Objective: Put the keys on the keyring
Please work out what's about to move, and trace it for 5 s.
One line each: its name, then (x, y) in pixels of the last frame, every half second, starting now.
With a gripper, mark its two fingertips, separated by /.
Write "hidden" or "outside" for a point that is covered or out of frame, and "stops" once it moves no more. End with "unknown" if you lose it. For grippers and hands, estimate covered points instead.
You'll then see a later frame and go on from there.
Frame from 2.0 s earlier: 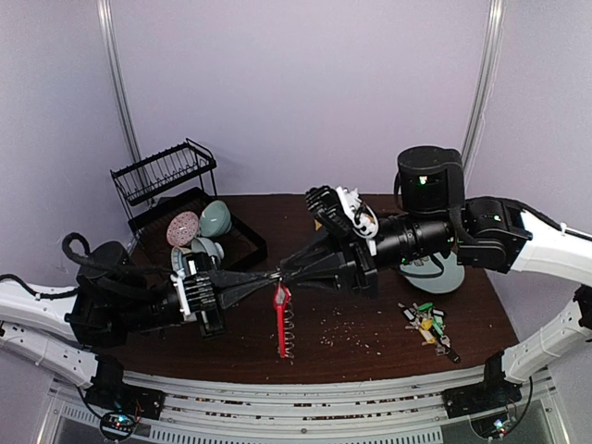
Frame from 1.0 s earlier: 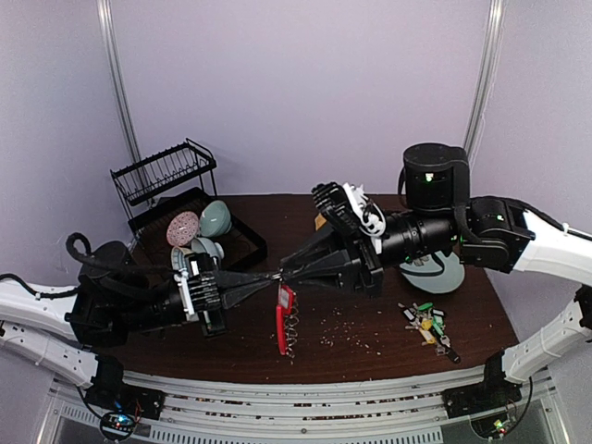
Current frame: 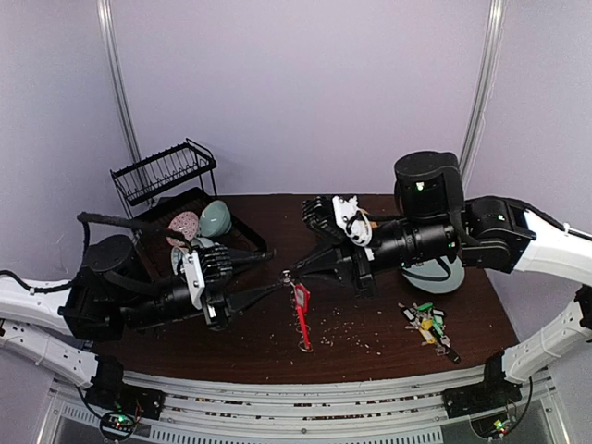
large keyring with red handle: (301, 315) (303, 313) (304, 312) (303, 312) (295, 307) (291, 306) (280, 307) (283, 306) (282, 311) (273, 316) (277, 315)
key with red tag: (302, 296) (304, 295) (306, 295) (303, 293) (294, 285) (293, 281) (291, 284) (292, 285) (288, 288) (280, 293) (279, 292)
left gripper: (275, 253)/(281, 286) (283, 263)/(286, 283) (291, 271)/(291, 280) (292, 271)/(292, 277) (288, 267)/(288, 273) (288, 263)/(288, 269) (285, 264)/(285, 269) (284, 264)/(284, 269) (281, 270)/(281, 275) (277, 275)/(277, 280) (275, 270)/(275, 275)
right gripper: (290, 271)/(290, 276) (292, 271)/(293, 276) (294, 271)/(295, 276) (295, 271)/(296, 275) (295, 267)/(297, 274) (294, 261)/(295, 271) (294, 263)/(295, 272) (295, 264)/(296, 271) (292, 269)/(293, 275) (290, 271)/(292, 282) (290, 259)/(293, 278)

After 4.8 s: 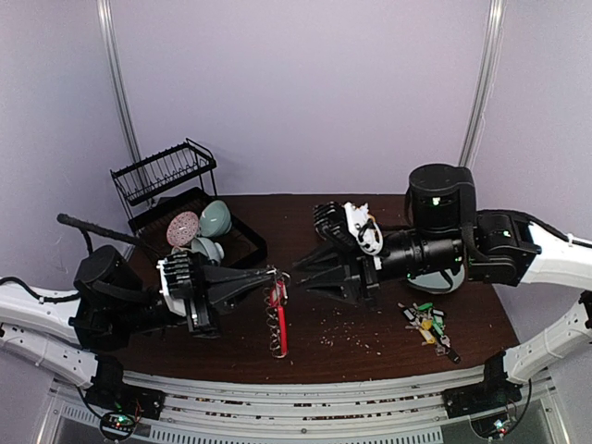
large keyring with red handle: (277, 315) (278, 314) (277, 314) (291, 310) (301, 307) (296, 308) (291, 309) (298, 314) (296, 314) (288, 306) (279, 295)
key with red tag: (277, 294) (282, 290) (284, 291) (297, 292) (305, 292) (304, 292) (302, 292) (300, 287) (301, 288) (296, 285) (285, 275)
left gripper: (275, 271)/(275, 277) (275, 268)/(275, 274) (275, 266)/(275, 273) (276, 253)/(278, 267) (279, 249)/(282, 266) (283, 258)/(284, 272) (287, 267)/(286, 279) (290, 267)/(290, 274) (290, 268)/(290, 275) (288, 268)/(288, 273) (278, 255)/(278, 261)
right gripper: (292, 265)/(296, 284) (287, 250)/(288, 271) (279, 260)/(282, 271) (287, 267)/(290, 273) (295, 269)/(297, 275) (294, 270)/(296, 276) (293, 270)/(295, 276) (293, 267)/(294, 273) (293, 268)/(294, 274) (294, 265)/(294, 276) (303, 254)/(301, 270)

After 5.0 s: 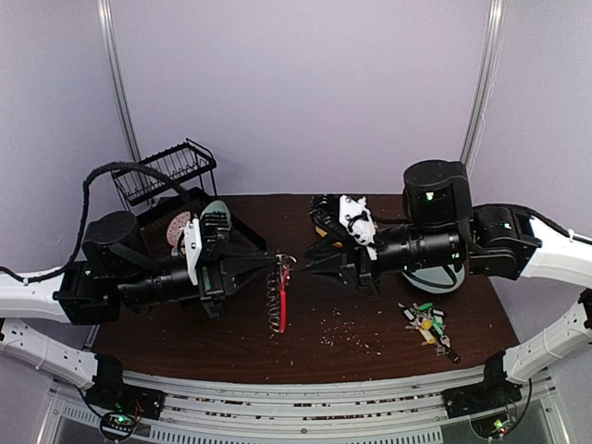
large keyring with red handle: (278, 295) (281, 295) (273, 297) (265, 306) (265, 312) (263, 307) (265, 302) (260, 302) (284, 243) (278, 236) (270, 233)
key with red tag: (285, 275) (290, 281) (281, 281) (275, 285) (269, 287) (269, 283) (272, 279) (276, 276) (292, 224) (288, 221) (283, 223)
left gripper: (278, 255)/(278, 261) (279, 253)/(279, 259) (276, 257)/(276, 263) (273, 261)/(273, 266) (270, 260)/(270, 266) (267, 253)/(267, 259) (266, 251)/(266, 256) (261, 239)/(266, 255) (243, 223)/(260, 255) (249, 225)/(264, 249) (257, 229)/(269, 242)
right gripper: (303, 254)/(302, 270) (297, 247)/(294, 264) (287, 259)/(286, 269) (278, 266)/(279, 273) (285, 255)/(286, 271) (294, 232)/(295, 254) (273, 247)/(274, 260) (268, 250)/(270, 257) (291, 196)/(291, 202) (287, 194)/(288, 200) (281, 197)/(282, 202)

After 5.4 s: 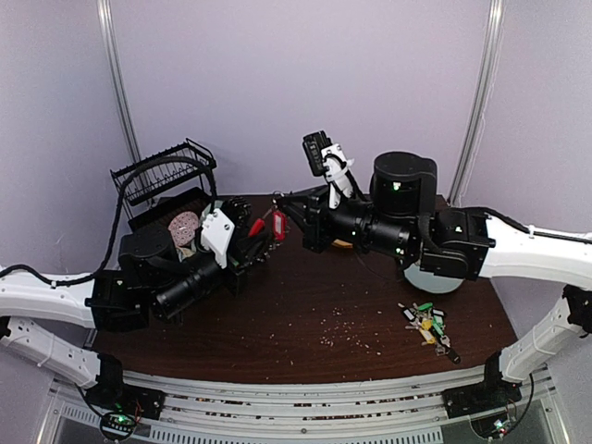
large keyring with red handle: (265, 231) (255, 240) (246, 248) (237, 257) (236, 265) (237, 271) (241, 267) (229, 240) stops
key with red tag: (279, 224) (272, 245) (265, 267) (258, 288) (251, 305) (245, 312) (242, 300) (250, 276) (261, 278) (248, 276) (252, 276)
left gripper: (263, 231)/(272, 237) (256, 237)/(262, 245) (249, 243)/(253, 253) (243, 249)/(244, 261) (240, 258)/(239, 268) (236, 265)/(234, 275) (230, 264)/(230, 274) (226, 236)/(228, 245) stops
right gripper: (277, 199)/(278, 204) (284, 204)/(285, 218) (291, 210)/(293, 232) (298, 215)/(301, 246) (281, 230)/(289, 266) (268, 238)/(279, 279) (271, 227)/(281, 267) (308, 192)/(309, 206) (267, 228)/(270, 238) (278, 231)/(278, 244) (266, 239)/(266, 250)

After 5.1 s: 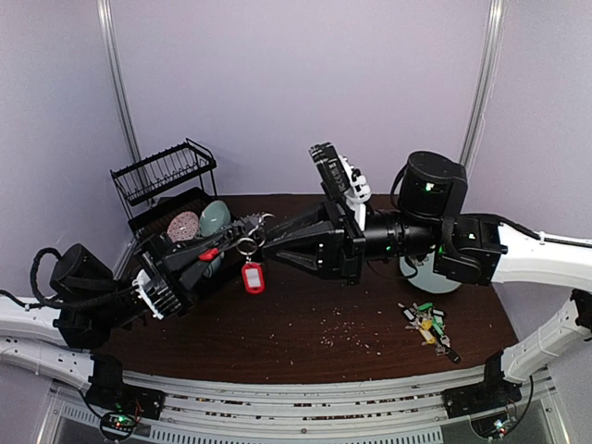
large keyring with red handle: (230, 238) (230, 239) (230, 245) (282, 261) (305, 292) (292, 302) (282, 299) (281, 302) (282, 316) (288, 340) (298, 342)
key with red tag: (253, 277) (252, 275) (255, 273) (284, 275) (299, 300) (297, 309) (296, 306) (294, 310) (289, 335) (284, 362) (280, 349)
left gripper: (228, 235)/(229, 244) (227, 235)/(231, 245) (225, 236)/(237, 250) (235, 243)/(246, 274) (263, 252)/(270, 280) (281, 264)/(284, 278) (285, 273)/(285, 279) (283, 277)/(283, 282) (278, 302)/(278, 307) (280, 331)/(279, 336) (284, 319)/(283, 324)
right gripper: (264, 241)/(264, 252) (263, 236)/(264, 244) (266, 231)/(267, 237) (293, 235)/(294, 241) (302, 262)/(303, 267) (295, 274)/(295, 279) (291, 272)/(292, 277) (293, 272)/(295, 285) (314, 261)/(316, 284) (348, 238)/(344, 259) (371, 240)/(366, 252)

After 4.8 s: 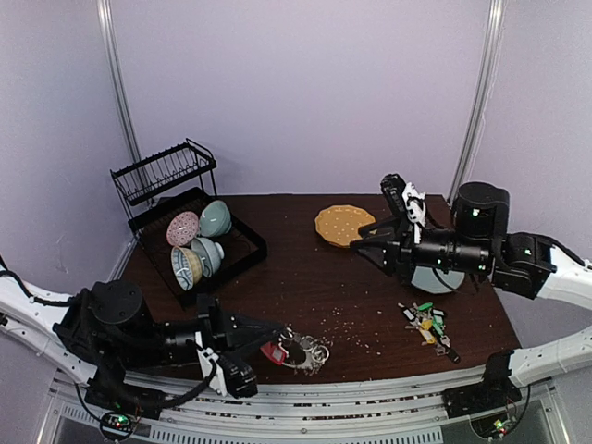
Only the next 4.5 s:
large keyring with red handle: (298, 351) (294, 335) (279, 326) (279, 323) (283, 323) (280, 322) (275, 321) (274, 318) (272, 314) (278, 308)
key with red tag: (277, 353) (286, 340) (286, 330) (283, 329) (286, 332) (285, 331) (282, 328) (279, 323) stops
key with yellow tag: (426, 324) (426, 324) (426, 324) (426, 324) (424, 322) (396, 313) (359, 311) (335, 353) (328, 334) (332, 304)
key with green tag: (423, 308) hidden hidden hidden hidden hidden (373, 312) hidden (373, 312) (373, 312)
key with black tag: (407, 313) (407, 313) (407, 313) (407, 313) (406, 315) (395, 320) (382, 325) stops
left gripper: (284, 327)/(283, 332) (282, 311)/(282, 316) (280, 302)/(280, 306) (279, 300)/(279, 304) (279, 300)/(279, 304) (278, 298)/(278, 303) (276, 296)/(276, 301) (271, 294)/(271, 298) (269, 292)/(269, 297) (275, 292)/(275, 298)
right gripper: (358, 229)/(350, 245) (400, 280)/(406, 287) (421, 315)/(438, 318) (419, 318)/(437, 321) (420, 320)/(431, 322) (396, 310)/(403, 313) (361, 305)/(366, 310) (331, 348)/(336, 351) (320, 330)/(325, 332) (324, 290)/(327, 295)

